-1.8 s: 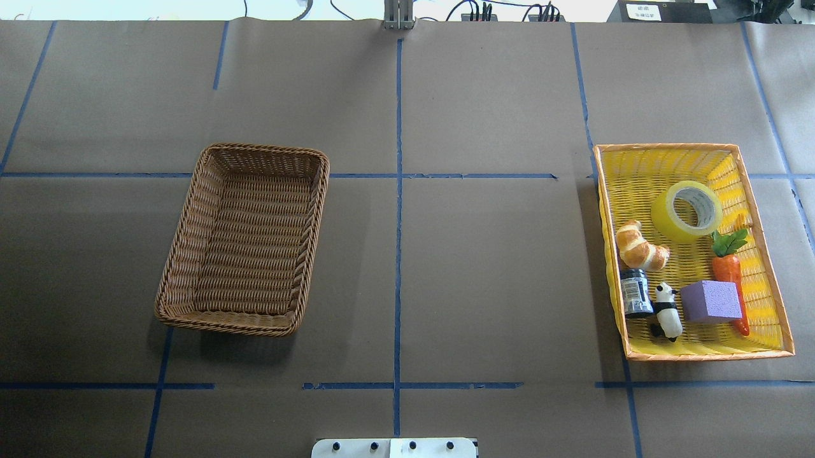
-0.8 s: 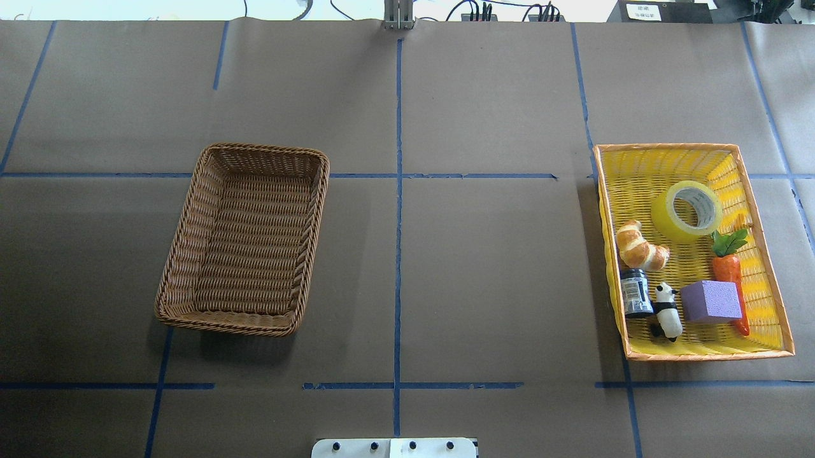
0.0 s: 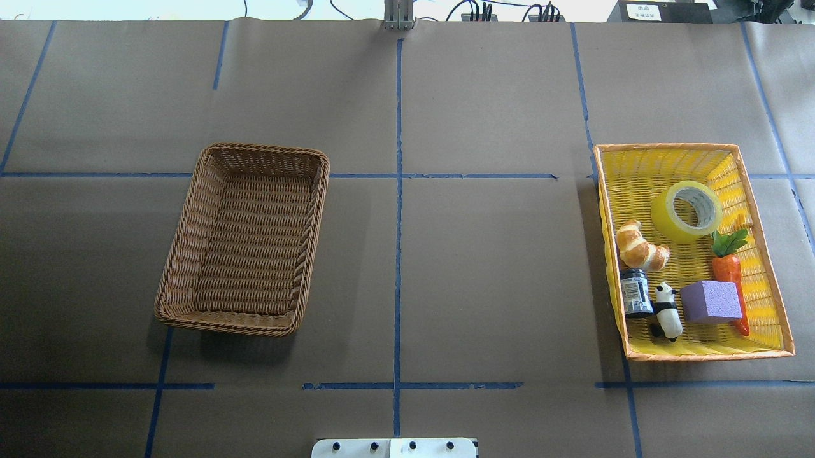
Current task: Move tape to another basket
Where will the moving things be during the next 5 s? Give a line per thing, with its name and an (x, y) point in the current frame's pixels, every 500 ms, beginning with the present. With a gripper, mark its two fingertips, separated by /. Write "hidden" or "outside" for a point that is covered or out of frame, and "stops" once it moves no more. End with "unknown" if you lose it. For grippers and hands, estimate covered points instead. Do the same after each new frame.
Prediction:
yellow tape roll: (686, 211) (686, 211) (686, 211) (686, 211) (686, 211) (686, 211) (687, 212) (680, 210) (643, 197) (606, 184) (568, 182)
robot's left gripper: outside outside outside outside outside outside outside outside outside outside/(33, 119) (176, 172)/(219, 135)
robot's right gripper: outside (745, 174)/(789, 170) (687, 170)/(728, 165) (690, 183)/(730, 179) (691, 204)/(728, 198) (696, 214)/(727, 203) (701, 213)/(719, 206) (705, 204)/(712, 201) (676, 175)/(684, 175) (619, 172)/(626, 177) (583, 199)/(587, 207)

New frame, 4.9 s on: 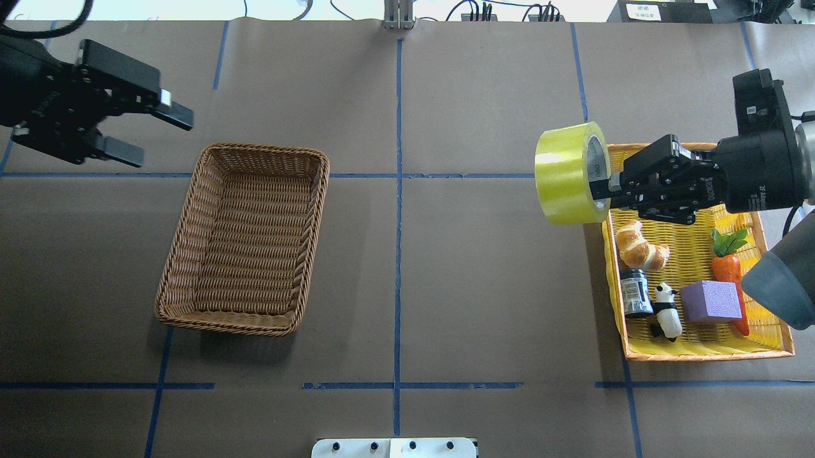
yellow tape roll: (573, 173) (532, 240) (500, 275) (473, 289) (458, 294) (444, 298) (436, 300) (432, 296) (425, 291) (407, 278) (385, 263)
robot's left gripper: (153, 164)/(197, 131) (311, 240)/(337, 187) (367, 279)/(360, 205) (384, 296)/(372, 220) (401, 289)/(391, 213) (415, 289)/(405, 211) (423, 284)/(415, 218) (430, 254)/(430, 251) (425, 254)/(425, 253) (411, 249)/(411, 248) (384, 236)/(384, 236)
robot's right gripper: (588, 193)/(592, 201) (540, 256)/(541, 264) (498, 310)/(497, 319) (464, 316)/(463, 327) (443, 321)/(442, 333) (436, 328)/(435, 339) (435, 329)/(434, 340) (432, 327)/(432, 342) (442, 303)/(443, 354) (457, 298)/(458, 347) (500, 285)/(492, 333)

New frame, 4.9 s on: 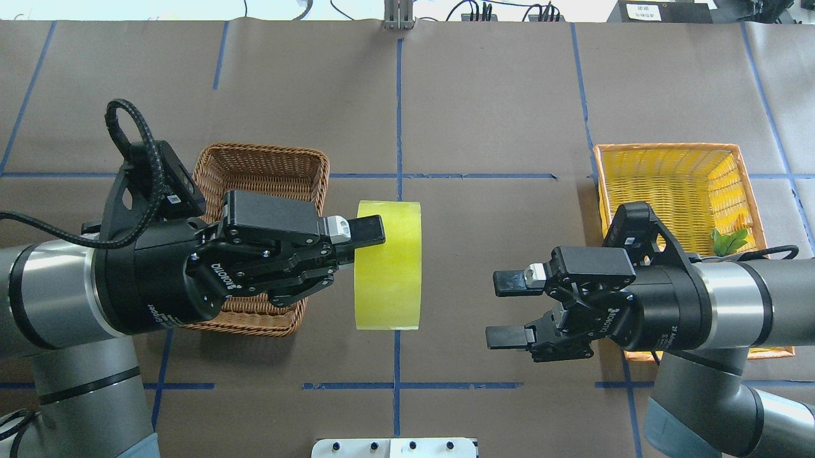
yellow tape roll: (388, 265) (359, 250) (329, 236) (298, 228) (265, 229) (240, 232) (247, 237) stops
robot's left gripper: (386, 238)/(386, 238) (363, 219)/(363, 219) (355, 221)/(355, 221) (312, 216)/(312, 216) (270, 223)/(270, 223) (266, 229)/(266, 229) (275, 237)/(275, 237) (271, 241)/(281, 241) (224, 203)/(275, 208) (77, 152)/(132, 171) outside
robot's right gripper: (494, 288)/(487, 335) (529, 244)/(523, 286) (546, 207)/(550, 235) (568, 176)/(584, 197) (612, 145)/(638, 161) (642, 135)/(672, 146) (642, 135)/(672, 144) (640, 135)/(670, 144) (659, 142)/(690, 151) (730, 181)/(767, 177) outside

